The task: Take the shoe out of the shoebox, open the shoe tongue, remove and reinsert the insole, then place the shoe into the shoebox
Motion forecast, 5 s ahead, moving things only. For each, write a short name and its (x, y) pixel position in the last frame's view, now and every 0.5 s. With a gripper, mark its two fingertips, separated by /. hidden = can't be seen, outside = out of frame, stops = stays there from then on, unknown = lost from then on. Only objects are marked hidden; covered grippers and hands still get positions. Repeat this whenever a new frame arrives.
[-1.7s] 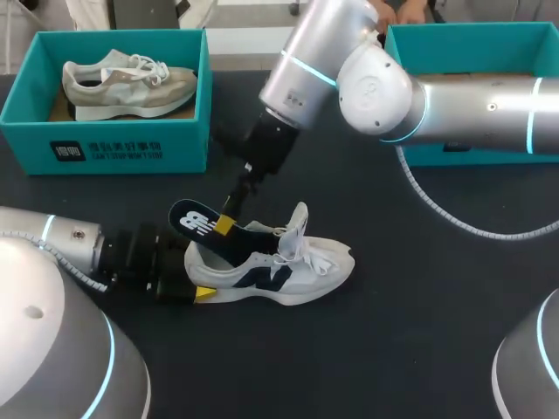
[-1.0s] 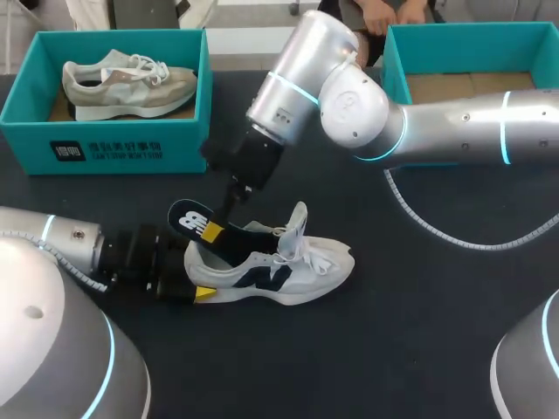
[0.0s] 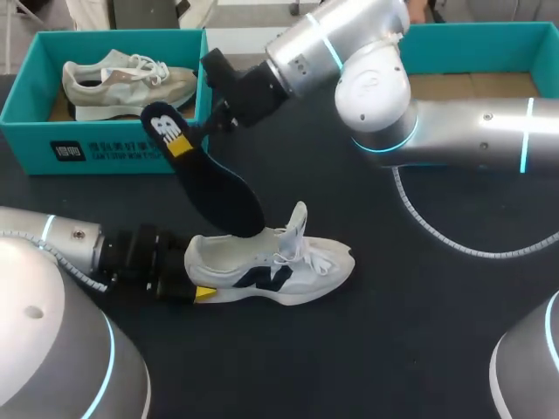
black and blue insole: (207, 175) (204, 162) (204, 146) (220, 109) (235, 120) (247, 133) (252, 134) (273, 120) (291, 130) (299, 144) (302, 152)
robot's right gripper: (171, 154)/(172, 153) (173, 152)/(173, 151) (171, 120)/(171, 120) (192, 72)/(192, 73) (208, 77)/(208, 77) (224, 85)/(225, 86) (229, 87)/(230, 88) (251, 69)/(251, 70) (272, 67)/(273, 68) (273, 86)/(274, 87) (274, 92)/(274, 93)

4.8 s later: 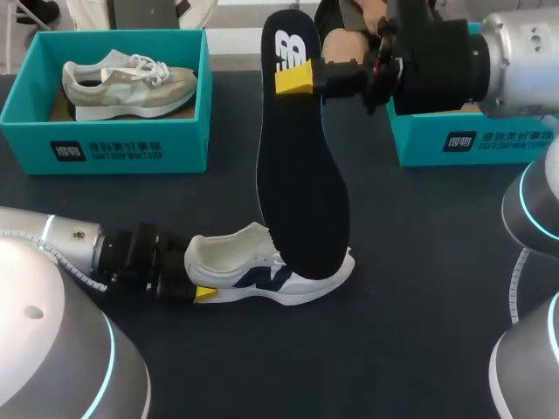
robot's left gripper: (219, 259)/(215, 294) (219, 259)/(215, 294) (210, 252)/(207, 291) (204, 246)/(197, 282) (204, 243)/(198, 280) (202, 234)/(197, 269) (205, 228)/(201, 260) (210, 225)/(207, 257) (217, 227)/(211, 259) (216, 232)/(209, 268) (213, 230)/(210, 267)

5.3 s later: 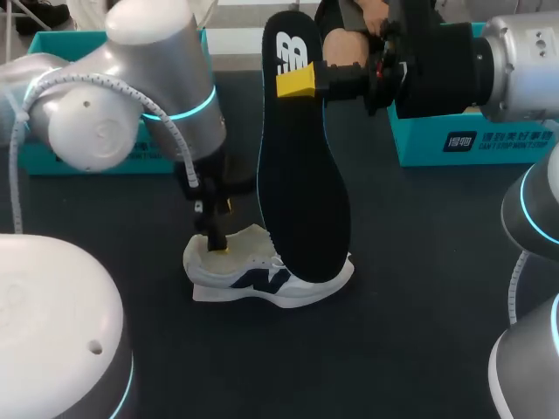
white sneaker with navy logo: (266, 269) (266, 269) (266, 269) (266, 268) (266, 266) (263, 261) (248, 244) (232, 224) (227, 220) (245, 222) (266, 237)
robot's left gripper: (224, 218)/(223, 255) (248, 220)/(247, 255) (257, 237)/(258, 254) (260, 250)/(260, 252) (261, 249)/(261, 250) (258, 247)/(257, 248) (249, 231)/(248, 232) (240, 218)/(238, 218) (240, 218)/(239, 217) (257, 217)/(255, 217) (276, 229)/(274, 229)

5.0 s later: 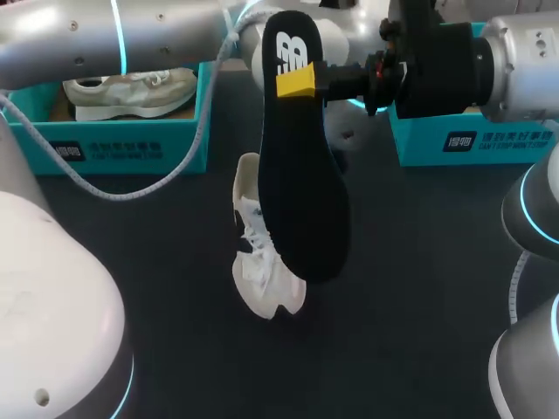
white sneaker with navy logo: (266, 237) (268, 257) (268, 266) (268, 267) stops
black and blue insole: (303, 155) (303, 155) (303, 155) (303, 155) (303, 155) (317, 145) (371, 127) (376, 134) (369, 131) (361, 128) (335, 126)
robot's left gripper: (276, 229)/(274, 229) (278, 251)/(276, 250) (280, 260)/(275, 259) (305, 243)/(268, 238) (311, 185)/(263, 187) (294, 137)/(243, 144) (261, 117)/(207, 133) (255, 113)/(206, 136) (263, 99)/(220, 133) (256, 83)/(227, 124) (259, 94)/(243, 136)
robot's right gripper: (276, 93)/(276, 94) (276, 93)/(276, 94) (276, 93)/(276, 94) (276, 93)/(276, 94) (276, 93)/(276, 94) (298, 79)/(298, 80) (354, 67)/(354, 69) (355, 79)/(355, 81) (354, 83)/(355, 85) (351, 77)/(351, 79) (325, 76)/(325, 78)

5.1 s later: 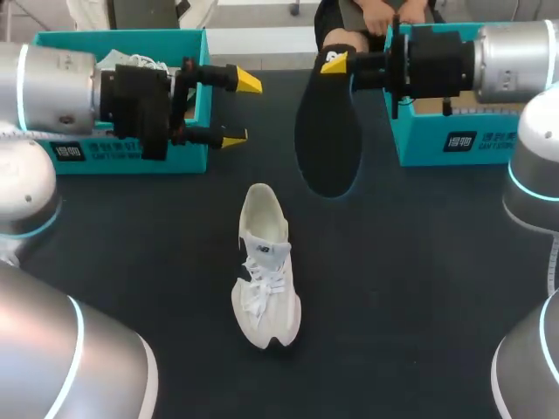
black and blue insole: (329, 126) (300, 128) (293, 128) (286, 126) (273, 119) (261, 112) (242, 111) (236, 112) (227, 114) (219, 120) (215, 113)
robot's left gripper: (260, 94)/(248, 137) (274, 103)/(271, 146) (291, 106)/(292, 148) (295, 126)/(295, 137) (294, 127)/(294, 130) (270, 117)/(271, 120) (246, 112)/(247, 116) (242, 114)/(243, 117) (239, 110)/(240, 114) (223, 127)/(223, 132) (221, 117)/(221, 121)
robot's right gripper: (320, 76)/(320, 78) (292, 81)/(292, 83) (278, 81)/(278, 83) (279, 82)/(279, 84) (279, 82)/(280, 92) (295, 76)/(299, 120) (347, 85)/(349, 132) (363, 86)/(364, 133) stops

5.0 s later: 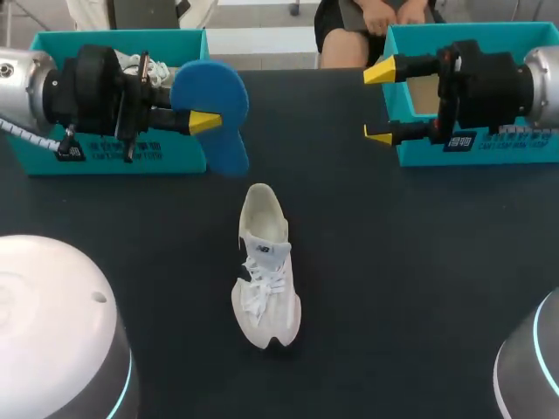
black and blue insole: (215, 113) (214, 113) (218, 129) (239, 147) (252, 158) (259, 154) (263, 152) stops
robot's left gripper: (221, 117)/(221, 121) (222, 112)/(221, 115) (225, 118)/(225, 119) (246, 134)/(246, 132) (260, 133)/(260, 130) (269, 129)/(268, 126) stops
robot's right gripper: (363, 86)/(364, 133) (363, 86)/(364, 133) (363, 86)/(364, 133) (363, 86)/(364, 133) (333, 95)/(356, 133) (298, 89)/(342, 124) (293, 90)/(345, 119) (268, 103)/(330, 120) (252, 95)/(319, 101) (245, 94)/(313, 89) (242, 96)/(309, 88)

